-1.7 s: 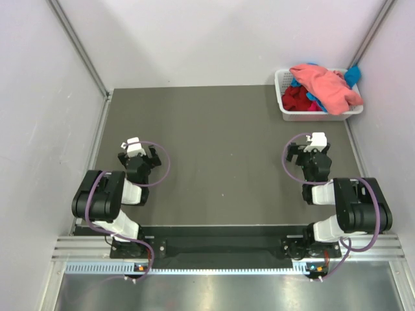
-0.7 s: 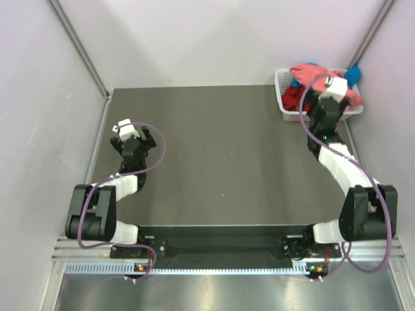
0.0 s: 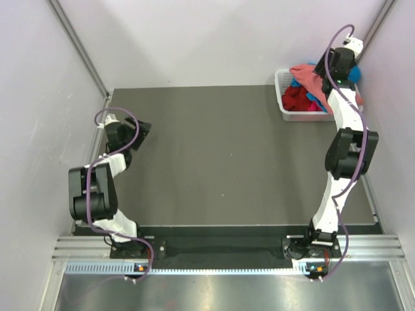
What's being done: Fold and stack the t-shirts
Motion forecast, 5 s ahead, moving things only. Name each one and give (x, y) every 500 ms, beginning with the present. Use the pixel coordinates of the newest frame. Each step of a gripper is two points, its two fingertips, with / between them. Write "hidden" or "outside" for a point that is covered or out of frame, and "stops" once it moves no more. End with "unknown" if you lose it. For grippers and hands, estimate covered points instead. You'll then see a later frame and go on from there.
salmon pink t-shirt: (327, 87) (327, 87) (317, 71) (266, 99) (200, 172) (200, 172) (200, 172) (200, 172) (198, 166) (195, 162) (191, 165)
robot's left gripper: (144, 136)/(151, 124) (152, 131)/(158, 122) (153, 132)/(159, 124) (152, 135)/(162, 125) (151, 152)/(163, 144) (173, 165)/(186, 159) (181, 144)/(195, 138) (193, 140)/(196, 138) (186, 120)/(186, 120) (169, 72)/(169, 72) (153, 138)/(153, 138)
robot's right gripper: (320, 66)/(333, 72) (310, 75)/(313, 77) (321, 50)/(321, 50) (281, 22)/(290, 26) (247, 173)/(265, 171) (211, 151)/(226, 147) (208, 134)/(222, 132) (211, 137)/(217, 136) (222, 119)/(222, 119) (217, 118)/(230, 116) (211, 184)/(224, 175)

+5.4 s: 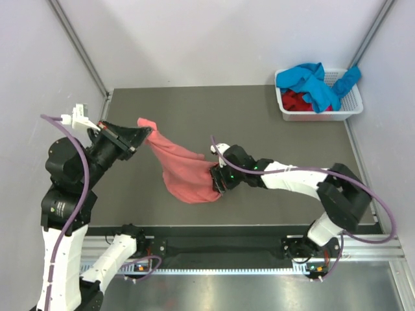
salmon pink t-shirt: (187, 168) (178, 138) (186, 106) (237, 136) (211, 159) stops
robot's left gripper: (151, 127)/(151, 127) (127, 80)/(127, 80) (107, 106)/(107, 106) (129, 140)/(129, 140) (137, 161)/(150, 152) (149, 175)/(159, 169) (160, 187)/(170, 180) (143, 197)/(149, 188) (138, 213)/(143, 204) (138, 216)/(142, 207) (142, 209)/(142, 207)
robot's right gripper: (214, 188)/(223, 182) (198, 103)/(198, 103) (229, 73)/(229, 73) (281, 76)/(281, 76) (225, 101)/(241, 98) (275, 136)/(288, 137) (269, 160)/(283, 162) (276, 165)/(290, 168) (278, 170)/(290, 173) (276, 177)/(289, 180) (277, 179)/(289, 182)

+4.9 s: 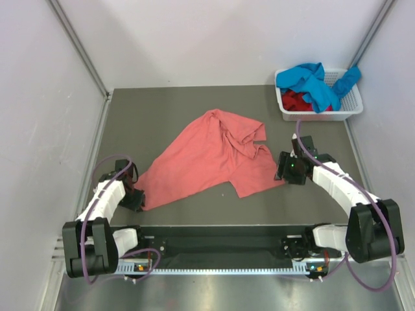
salmon pink t-shirt: (211, 159) (211, 159) (211, 159) (211, 159) (211, 159) (212, 158) (213, 157) (213, 129) (235, 91) (237, 65) (211, 55)
robot's left gripper: (141, 211)/(142, 207) (142, 207)/(142, 207) (143, 203)/(143, 203) (144, 201)/(144, 201) (143, 199)/(143, 199) (143, 197)/(143, 197) (143, 192)/(143, 192) (130, 127)/(130, 127) (95, 46)/(95, 46) (75, 44)/(75, 44) (89, 22)/(89, 22)
robot's right gripper: (276, 178)/(289, 181) (276, 181)/(289, 185) (279, 183)/(291, 187) (279, 182)/(287, 185) (278, 180)/(285, 183) (279, 180)/(285, 182) (281, 178)/(281, 178) (283, 94)/(283, 94) outside outside outside

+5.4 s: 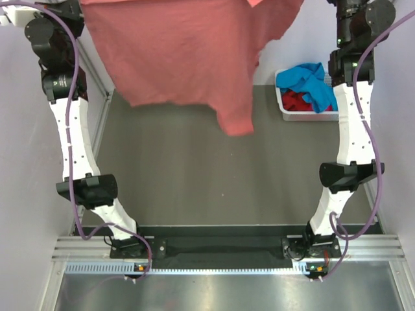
salmon pink t-shirt: (187, 47) (197, 65) (207, 112) (209, 101) (211, 91) (200, 72) (196, 48) (216, 79) (205, 142) (200, 160) (196, 172)
robot's left gripper: outside (98, 60)/(98, 60) (111, 103)/(111, 103) (84, 61)/(84, 61) (73, 42)/(73, 42) (79, 13)/(79, 13) outside (95, 74)/(95, 74) (106, 165)/(106, 165) (103, 191)/(103, 191) (114, 184)/(130, 166)
robot's right gripper: outside (324, 3)/(324, 3) (295, 73)/(295, 73) (332, 14)/(332, 14) outside outside outside (327, 39)/(327, 39) (299, 158)/(299, 158) (279, 190)/(279, 190) (258, 177)/(270, 180)

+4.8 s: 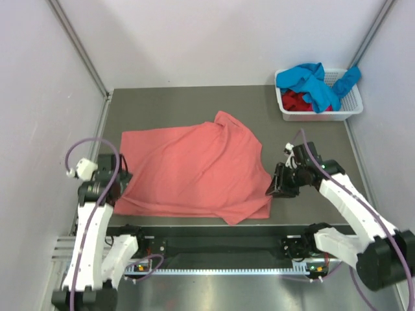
salmon pink t-shirt: (196, 172) (196, 172) (196, 172) (196, 174) (194, 183) (192, 187) stops
robot's left gripper: (112, 197)/(123, 179) (134, 148)/(151, 137) (164, 147)/(179, 142) (172, 152)/(172, 152) (169, 167)/(172, 166) (160, 146)/(171, 141) (155, 151)/(165, 146) (154, 152)/(163, 147) (157, 155)/(165, 150) (151, 153)/(160, 147) (152, 153)/(160, 148)
robot's right gripper: (267, 193)/(272, 195) (238, 132)/(251, 133) (218, 122)/(231, 120) (226, 131)/(226, 131) (245, 171)/(246, 171) (244, 161)/(257, 160) (243, 157)/(254, 157) (251, 155)/(251, 155) (239, 164)/(248, 164) (241, 160)/(245, 160) (245, 170)/(245, 170)

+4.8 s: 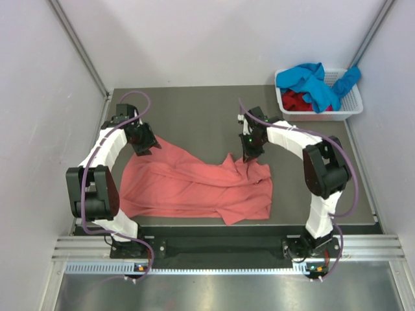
robot's left gripper: (152, 153)/(160, 147) (152, 154)/(160, 149) (152, 154)/(160, 149) (152, 154)/(160, 149) (152, 154)/(160, 149) (152, 154)/(160, 149) (152, 154)/(160, 149) (152, 154)/(161, 149) (152, 153)/(161, 147) (149, 140)/(157, 137) (152, 136)/(159, 134)
robot's right gripper: (244, 161)/(244, 161) (244, 204)/(251, 200) (251, 185)/(257, 185) (261, 193)/(265, 194) (259, 193)/(262, 194) (259, 193)/(262, 194) (259, 191)/(261, 191) (259, 192)/(261, 192) (261, 195)/(261, 195) (262, 185)/(262, 185) (265, 188)/(265, 188)

